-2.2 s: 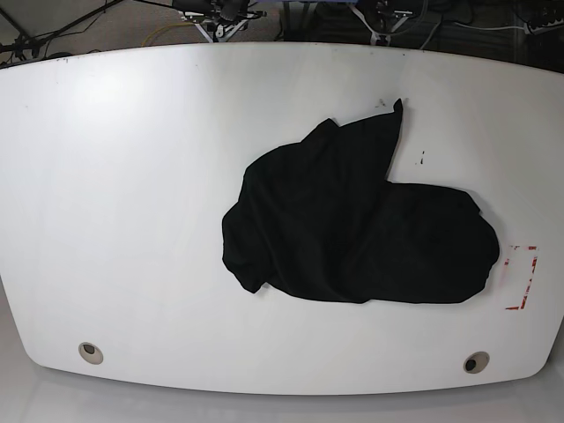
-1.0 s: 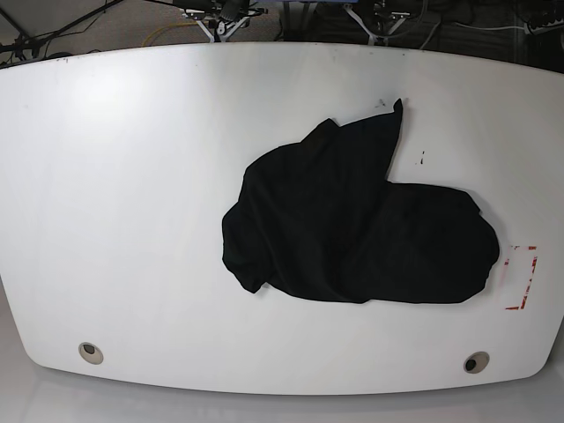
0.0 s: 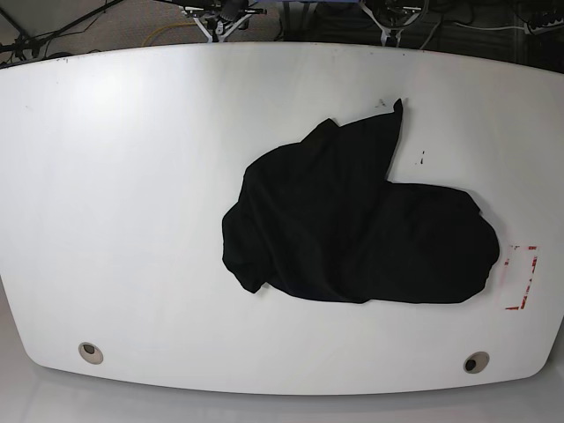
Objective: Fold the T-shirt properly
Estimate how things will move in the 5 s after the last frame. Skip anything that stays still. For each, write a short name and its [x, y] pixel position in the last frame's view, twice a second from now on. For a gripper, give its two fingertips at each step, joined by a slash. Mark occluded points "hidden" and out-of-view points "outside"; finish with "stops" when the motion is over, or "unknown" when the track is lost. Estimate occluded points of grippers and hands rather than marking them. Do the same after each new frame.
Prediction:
black T-shirt: [354, 224] [354, 224] [354, 224] [354, 224] [354, 224] [354, 224] [354, 224] [354, 224] [354, 224] [353, 223] [343, 218]
robot's left gripper: [389, 16]/[373, 14] [395, 15]/[378, 13] [403, 7]/[386, 3] [428, 11]/[408, 6] [454, 21]/[433, 16] [480, 38]/[455, 34] [484, 56]/[451, 52] [495, 69]/[462, 66] [518, 97]/[484, 96] [516, 127]/[483, 127] [509, 176]/[476, 177]
robot's right gripper: [243, 26]/[236, 26] [230, 15]/[223, 15] outside outside outside [193, 48]/[183, 48] [245, 102]/[221, 109] [263, 155]/[237, 164] [276, 176]/[253, 183] [264, 187]/[263, 187] [233, 198]/[231, 198]

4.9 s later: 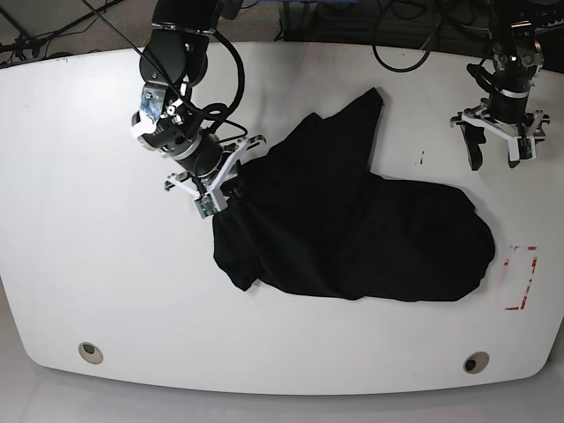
black T-shirt: [347, 220] [324, 211] [318, 209] [318, 209] [317, 209] [315, 215] [329, 256] [347, 324] [355, 358] [327, 294] [318, 242]
robot's left gripper: [513, 167]/[480, 169] [503, 194]/[471, 196] [499, 230]/[469, 237] [484, 236]/[457, 245] [463, 238]/[462, 238] [484, 281]/[483, 281] [521, 342]/[520, 342] outside outside [518, 299]/[517, 299] [486, 186]/[485, 185]
robot's right gripper: [242, 196]/[241, 197] [202, 196]/[201, 197] [201, 197]/[200, 197] [203, 193]/[201, 193] [203, 189]/[201, 190] [190, 247]/[188, 247] [177, 344]/[176, 344] outside outside [147, 314]/[146, 315] [145, 218]/[143, 218]

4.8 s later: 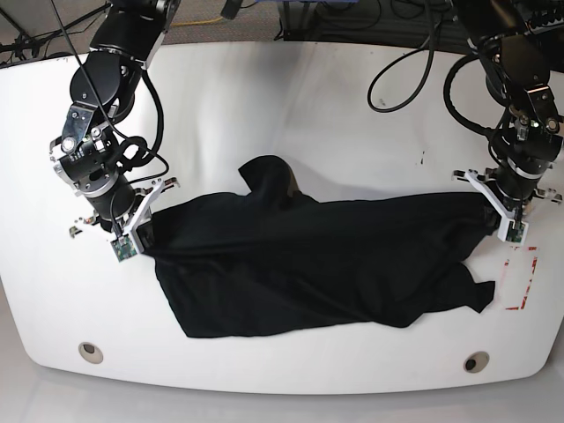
black T-shirt: [315, 256] [324, 221] [332, 191] [336, 183] stops
robot's left gripper: [493, 229]/[493, 228] [492, 149]/[491, 149] [504, 118]/[504, 118] [515, 114]/[484, 106] [550, 116]/[520, 116] outside/[541, 131] outside/[541, 146] [546, 168]/[521, 175] [529, 159]/[503, 164] [529, 149]/[515, 152] [521, 147]/[521, 147]
robot's right gripper: [148, 249]/[147, 249] [150, 182]/[149, 183] [173, 143]/[160, 145] [177, 118]/[152, 115] [189, 116]/[168, 112] [211, 122]/[192, 122] [203, 120]/[202, 120] stops

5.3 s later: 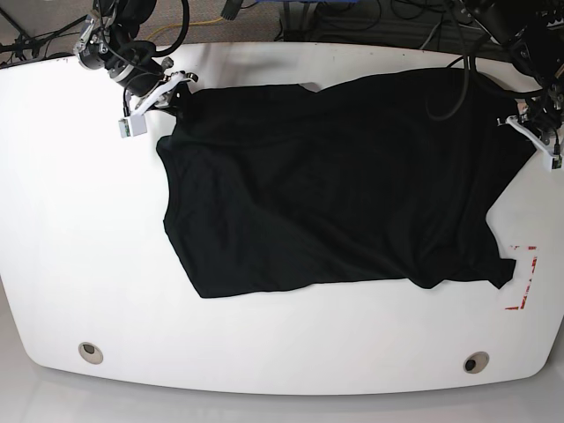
black T-shirt: [337, 182] [329, 193] [316, 233] [317, 283] [316, 360] [278, 370] [284, 303] [303, 245] [329, 191] [337, 157] [329, 167]
robot's left gripper: [527, 144]/[526, 145] [520, 193]/[518, 193] [507, 278]/[506, 278] [524, 361]/[523, 361] outside outside [520, 354]/[519, 354] [502, 240]/[501, 240] [519, 138]/[518, 137] [541, 102]/[540, 102] [530, 152]/[529, 152]
robot's right gripper: [195, 120]/[194, 120] [174, 163]/[172, 163] [147, 238]/[146, 238] [124, 339]/[123, 340] outside outside [62, 334]/[61, 334] [96, 233]/[95, 233] [129, 139]/[128, 140] [137, 87]/[136, 87] [132, 135]/[131, 135]

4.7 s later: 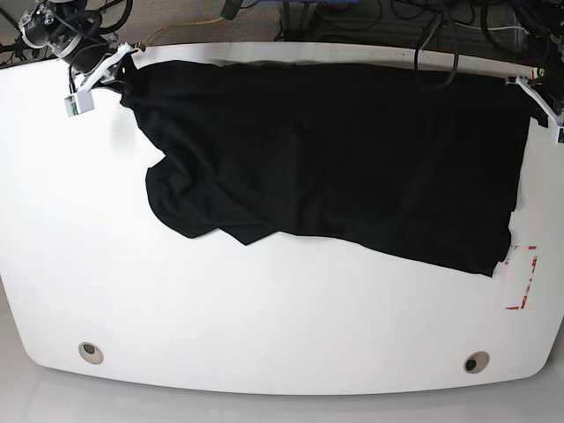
black T-shirt: [337, 156] [324, 174] [295, 208] [306, 296] [291, 369] [258, 364] [260, 276] [279, 230] [297, 196] [300, 190] [291, 202]
robot's left gripper: [545, 118]/[544, 118] [499, 179]/[498, 178] [454, 272]/[453, 271] [477, 388]/[475, 388] outside outside [503, 296]/[502, 296] [498, 193]/[497, 193] [514, 122]/[513, 122] [520, 148]/[519, 148] [517, 205]/[516, 205]
robot's right gripper: [139, 98]/[138, 99] [121, 156]/[120, 156] [104, 230]/[103, 230] [88, 358]/[87, 358] outside outside [53, 293]/[52, 293] [90, 190]/[89, 190] [123, 111]/[122, 111] [122, 103]/[121, 103] [119, 140]/[118, 140]

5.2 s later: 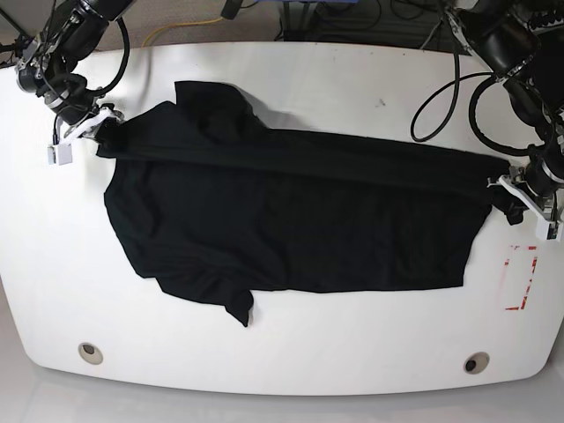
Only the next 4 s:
black T-shirt: [286, 206] [283, 207] [283, 207] [283, 207] [283, 207] [283, 207] [284, 210] [285, 214] [277, 215]
robot's left gripper: [513, 218]/[512, 218] [492, 233]/[491, 233] [505, 229]/[473, 226] [495, 217]/[465, 212] [494, 212]/[464, 207] [495, 206]/[465, 201] [505, 198]/[476, 194] [509, 197]/[480, 193] [514, 198]/[485, 194]
robot's right gripper: [118, 153]/[117, 153] [118, 167]/[117, 167] [137, 137]/[106, 134] [176, 113]/[148, 112] [192, 119]/[168, 117] [189, 121]/[188, 121] [177, 154]/[176, 154] [155, 201]/[154, 201] [120, 205]/[101, 203]

